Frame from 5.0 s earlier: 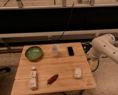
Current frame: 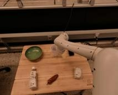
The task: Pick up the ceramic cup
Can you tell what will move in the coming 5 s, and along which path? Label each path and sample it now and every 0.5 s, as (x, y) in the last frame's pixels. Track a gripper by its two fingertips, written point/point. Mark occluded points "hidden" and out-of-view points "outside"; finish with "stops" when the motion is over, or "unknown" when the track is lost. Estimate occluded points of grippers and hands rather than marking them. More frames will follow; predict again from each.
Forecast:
clear plastic cup: (55, 50) (55, 50) (56, 50) (56, 50) (56, 50) (57, 51) (57, 51) (57, 51) (58, 51) stops
robot's right gripper: (64, 59)/(57, 50) (64, 59)/(57, 51) (65, 59)/(57, 51) (65, 59)/(58, 51) (66, 58)/(58, 51) (66, 58)/(59, 52) (66, 57)/(59, 51) (67, 58)/(58, 51) (68, 57)/(59, 51) (68, 58)/(58, 52) (68, 58)/(58, 53)

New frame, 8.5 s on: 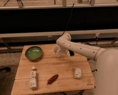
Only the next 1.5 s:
robot's right gripper: (68, 58)/(57, 54) (65, 57)/(55, 54) (62, 56)/(58, 55) (61, 54)/(60, 53)

